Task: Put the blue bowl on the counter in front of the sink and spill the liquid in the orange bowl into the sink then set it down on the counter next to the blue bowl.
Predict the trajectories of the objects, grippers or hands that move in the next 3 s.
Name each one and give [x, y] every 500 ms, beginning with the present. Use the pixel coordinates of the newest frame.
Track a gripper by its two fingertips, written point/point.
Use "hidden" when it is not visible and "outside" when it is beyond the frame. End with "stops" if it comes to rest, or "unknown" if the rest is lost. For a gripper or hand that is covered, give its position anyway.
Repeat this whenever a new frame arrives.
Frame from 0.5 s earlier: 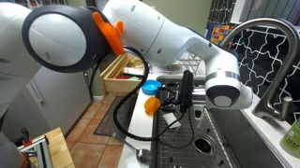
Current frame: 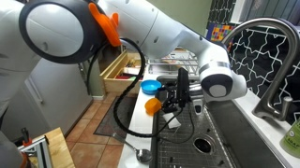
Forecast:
orange bowl: [153, 106] [150, 107] [147, 108] stops
gripper: [155, 107]/[158, 91] [158, 108]/[159, 93] [156, 109]/[157, 94] [157, 113]/[156, 98] [164, 102]/[158, 87] [162, 81]/[150, 67] [158, 77]/[144, 63]

